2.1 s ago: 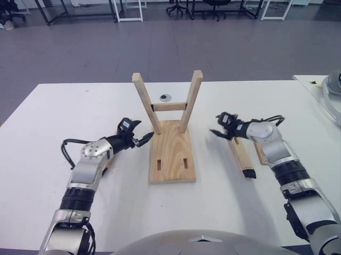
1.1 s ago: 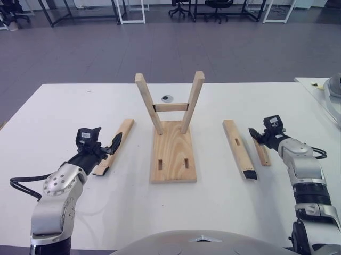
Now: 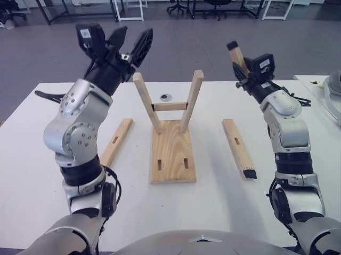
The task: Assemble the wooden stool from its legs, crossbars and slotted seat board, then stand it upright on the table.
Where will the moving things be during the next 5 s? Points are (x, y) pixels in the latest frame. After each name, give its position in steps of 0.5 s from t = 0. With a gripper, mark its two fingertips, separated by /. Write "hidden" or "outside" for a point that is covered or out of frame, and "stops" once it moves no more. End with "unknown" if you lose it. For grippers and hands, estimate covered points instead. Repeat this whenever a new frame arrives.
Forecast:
short wooden crossbar: (241, 64) (198, 40) (186, 40) (167, 49) (125, 82) (85, 124) (96, 128) (102, 127) (106, 127) (109, 127) (111, 128)
left gripper: (127, 27)/(152, 29) (164, 14)/(186, 8) (164, 5)/(174, 0) (146, 19)/(158, 18) (108, 59)/(118, 61) (71, 109)/(78, 110) (84, 114)/(91, 114) (92, 114)/(99, 114) (97, 113)/(103, 114) (102, 114)/(107, 114) (105, 115)/(111, 116)
right gripper: (233, 62)/(244, 57) (187, 38)/(198, 27) (174, 39)/(184, 27) (171, 63)/(183, 44) (188, 83)/(202, 66) (216, 94)/(231, 85) (215, 102)/(230, 95) (214, 105)/(229, 98) (213, 107)/(227, 99) (212, 109)/(226, 102) (210, 112)/(223, 104)

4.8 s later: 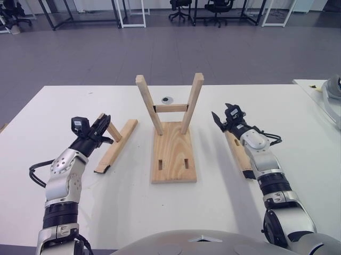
slotted wooden seat board: (174, 151) (173, 151) (173, 150) (173, 150) (173, 150) (173, 150) (173, 150) (174, 150) (177, 148) (180, 146) (189, 141)
short wooden crossbar: (110, 127) (110, 128) (106, 128) (100, 122) (73, 91) (127, 3) (144, 12) (166, 40) (183, 83) (200, 126) (200, 129)
wooden leg with slot: (117, 146) (116, 146) (113, 146) (109, 138) (87, 108) (137, 21) (164, 33) (187, 59) (205, 92) (223, 126) (225, 122)
left gripper: (105, 115)/(110, 115) (106, 120)/(112, 121) (104, 141)/(116, 142) (99, 147)/(112, 149) (75, 122)/(91, 123) (115, 39)/(137, 52) (134, 50)/(154, 64) (136, 68)/(156, 85) (122, 104)/(144, 116) (108, 140)/(131, 147) (97, 129)/(121, 132)
right gripper: (212, 111)/(225, 104) (209, 112)/(221, 104) (207, 111)/(220, 103) (208, 105)/(222, 98) (225, 71)/(240, 71) (180, 0)/(198, 0) (190, 0)/(208, 0) (208, 16)/(226, 17) (220, 57)/(236, 59) (233, 97)/(246, 100) (229, 96)/(243, 99)

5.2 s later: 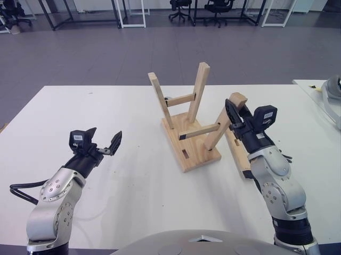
slotted wooden seat board: (190, 140) (189, 139) (192, 138) (192, 137) (191, 137) (186, 137) (181, 137) stops
short wooden crossbar: (199, 132) (200, 130) (205, 132) (205, 130) (204, 130) (195, 130) (186, 131) stops
wooden leg with slot: (224, 123) (224, 121) (228, 121) (229, 118) (228, 118) (220, 120) (212, 122) stops
wooden leg with slot: (238, 149) (238, 149) (239, 149) (239, 148) (237, 149) (233, 146) (215, 58) (190, 3) (172, 2) (132, 4) (115, 79)
left gripper: (96, 127)/(121, 131) (100, 128)/(125, 132) (101, 126)/(125, 130) (103, 124)/(128, 128) (104, 123)/(129, 128) (105, 121)/(130, 126) (114, 47)/(140, 50) (112, 0)/(139, 0) (108, 0)/(132, 0) (64, 0)/(86, 0) (69, 68)/(80, 66)
right gripper: (226, 99)/(240, 101) (227, 97)/(241, 99) (221, 112)/(238, 115) (286, 0)/(304, 5) (247, 91)/(262, 90) (222, 143)/(235, 139) (205, 56)/(223, 55) (170, 0)/(193, 0) (152, 2)/(178, 0) (163, 24)/(188, 0) (194, 97)/(208, 71)

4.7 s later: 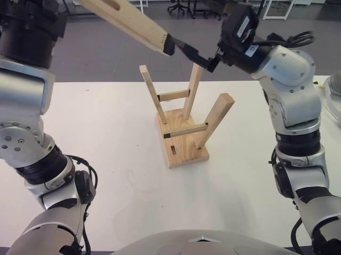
slotted wooden seat board: (181, 137) (180, 137) (177, 136) (175, 136) (172, 135) (172, 135) (173, 134) stops
short wooden crossbar: (185, 131) (184, 131) (179, 130) (174, 129) (169, 128) (169, 127) (170, 126) stops
wooden leg with slot: (213, 122) (211, 122) (206, 123) (201, 123) (197, 124) stops
wooden leg with slot: (109, 6) (118, 128) (125, 127) (132, 126) (139, 125) (142, 123) (145, 122) (148, 122) (148, 121) (145, 120) (145, 120)
left gripper: (35, 0)/(56, 0) (91, 113)/(95, 109) (101, 110)/(107, 107) (111, 107)/(120, 104) (120, 104)/(132, 102) (128, 102)/(139, 100) (132, 101)/(143, 100) (135, 100)/(146, 99) (118, 67)/(137, 66) (87, 12)/(121, 12) (110, 36)/(134, 39)
right gripper: (170, 37)/(194, 0) (209, 137)/(217, 118) (204, 141)/(211, 122) (198, 146)/(205, 126) (192, 151)/(198, 130) (191, 149)/(199, 128) (200, 98)/(216, 74) (171, 89)/(182, 67) (161, 95)/(170, 71) (164, 62)/(186, 29) (190, 47)/(214, 33)

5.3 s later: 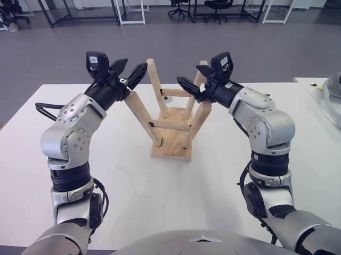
slotted wooden seat board: (174, 133) (173, 132) (166, 134) (172, 157) (169, 159) (168, 158) (169, 157) (169, 157) (169, 157) stops
short wooden crossbar: (170, 125) (169, 125) (158, 127) (155, 152) (152, 153) (141, 139) (138, 133) (138, 133) (138, 129) (140, 123) (142, 116)
wooden leg with slot: (197, 124) (196, 124) (183, 127) (181, 161) (177, 164) (197, 154) (206, 147) (206, 146) (205, 141) (206, 131) (206, 120)
wooden leg with slot: (144, 120) (143, 118) (133, 118) (131, 135) (127, 137) (128, 148) (131, 153) (131, 153) (131, 146) (133, 134) (136, 121)
left gripper: (127, 59)/(147, 63) (118, 125)/(133, 127) (137, 123)/(148, 135) (115, 131)/(126, 140) (124, 164)/(134, 180) (115, 153)/(127, 165) (116, 156)/(129, 168) (118, 160)/(131, 172) (117, 159)/(130, 170) (117, 156)/(130, 168) (115, 154)/(129, 167)
right gripper: (177, 77)/(196, 66) (193, 138)/(203, 125) (183, 149)/(190, 131) (210, 173)/(209, 151) (200, 132)/(209, 115) (209, 151)/(217, 132) (210, 165)/(215, 145) (207, 164)/(214, 144) (208, 162)/(216, 142) (212, 163)/(217, 143) (216, 165)/(218, 143)

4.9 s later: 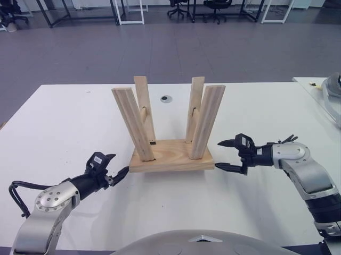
slotted wooden seat board: (171, 156) (173, 161) (172, 161) (172, 160) (173, 159) (174, 145) (173, 124) (168, 111) (164, 108) (161, 109) (156, 109)
short wooden crossbar: (141, 118) (147, 114) (150, 125) (149, 126) (148, 125) hidden hidden hidden hidden hidden hidden
wooden leg with slot: (206, 122) (207, 115) (201, 117) (200, 115) (199, 113) (202, 105) (204, 96) hidden hidden hidden hidden
wooden leg with slot: (134, 124) (141, 115) (145, 116) (144, 116) (143, 115) (141, 106) (139, 97) hidden (140, 123) (138, 122) (135, 122)
left gripper: (116, 155)/(129, 167) (113, 150)/(126, 165) (110, 143)/(125, 157) (119, 148)/(133, 162) (127, 151)/(138, 163) (124, 135)/(132, 143) (116, 122)/(122, 122) (113, 113)/(119, 105) (115, 108)/(122, 97) (106, 109)/(118, 100) (88, 108)/(107, 103)
right gripper: (214, 165)/(217, 144) (221, 166)/(221, 143) (221, 159)/(222, 136) (214, 163)/(217, 143) (209, 163)/(215, 148) (218, 143)/(224, 133) (226, 109)/(232, 110) (217, 99)/(222, 107) (205, 95)/(213, 111) (205, 91)/(218, 108) (211, 93)/(230, 100)

